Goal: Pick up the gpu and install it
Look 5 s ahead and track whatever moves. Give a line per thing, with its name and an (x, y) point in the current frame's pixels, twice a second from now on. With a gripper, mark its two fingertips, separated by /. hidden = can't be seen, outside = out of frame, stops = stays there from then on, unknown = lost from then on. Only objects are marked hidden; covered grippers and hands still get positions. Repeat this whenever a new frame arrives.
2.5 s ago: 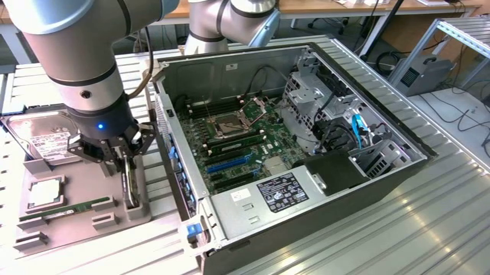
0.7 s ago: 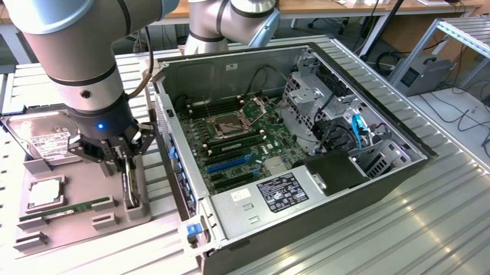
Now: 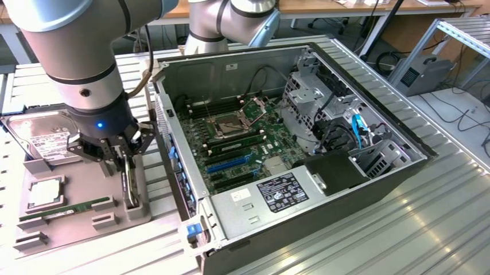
graphics card: (129, 177) (129, 176) (128, 175) (128, 174) (127, 174) (126, 172) (125, 171) (124, 170) (124, 169) stops
gripper: (130, 166)/(120, 168) (130, 164)/(120, 166) (129, 163)/(119, 165) (129, 162)/(119, 164) (128, 160)/(118, 162) (128, 159)/(118, 161) (127, 157)/(117, 160) (127, 156)/(116, 158) (126, 154)/(116, 156) stops

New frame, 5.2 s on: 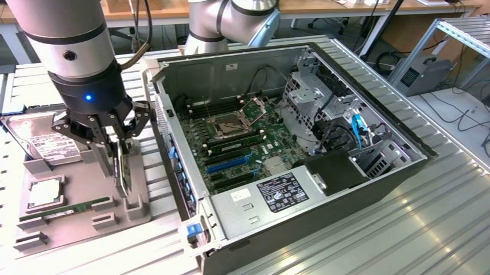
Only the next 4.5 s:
graphics card: (122, 165) (121, 164) (120, 163) (120, 161) (119, 159) (118, 158) (118, 156) (117, 155) stops
gripper: (125, 150)/(114, 152) (124, 148)/(113, 150) (124, 146)/(112, 148) (123, 144)/(112, 146) (122, 142)/(111, 144) (122, 140)/(110, 142) (121, 139)/(110, 141) (120, 137)/(109, 139) stops

